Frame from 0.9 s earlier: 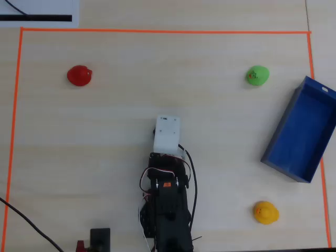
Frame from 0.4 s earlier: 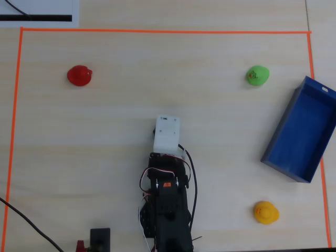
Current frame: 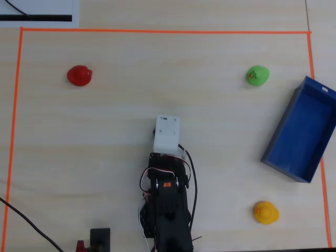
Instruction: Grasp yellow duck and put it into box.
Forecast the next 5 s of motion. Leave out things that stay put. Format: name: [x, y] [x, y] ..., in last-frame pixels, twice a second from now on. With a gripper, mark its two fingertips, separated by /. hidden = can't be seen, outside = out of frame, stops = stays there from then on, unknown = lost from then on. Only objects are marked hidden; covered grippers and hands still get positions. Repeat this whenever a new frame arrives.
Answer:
gripper: [164, 155]/[160, 155] [164, 155]/[160, 155] [164, 155]/[160, 155] [164, 155]/[160, 155] [164, 155]/[160, 155] [164, 155]/[161, 155] [176, 145]/[176, 145] [210, 107]/[210, 107] outside [253, 229]/[271, 205] [253, 240]/[276, 218]

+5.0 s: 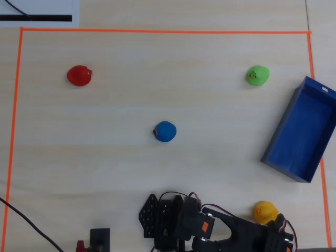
yellow rubber duck: [266, 213] [266, 213] hidden hidden hidden hidden hidden hidden [303, 127] stops
gripper: [253, 240]/[276, 218] [253, 231]/[272, 205] [251, 224]/[267, 197] [267, 225]/[270, 221] [290, 231]/[293, 229] [313, 144]/[314, 141] [315, 130]/[316, 127] [308, 133]/[311, 109] [305, 107]/[305, 105] [169, 122]/[169, 122] [160, 157]/[160, 157]

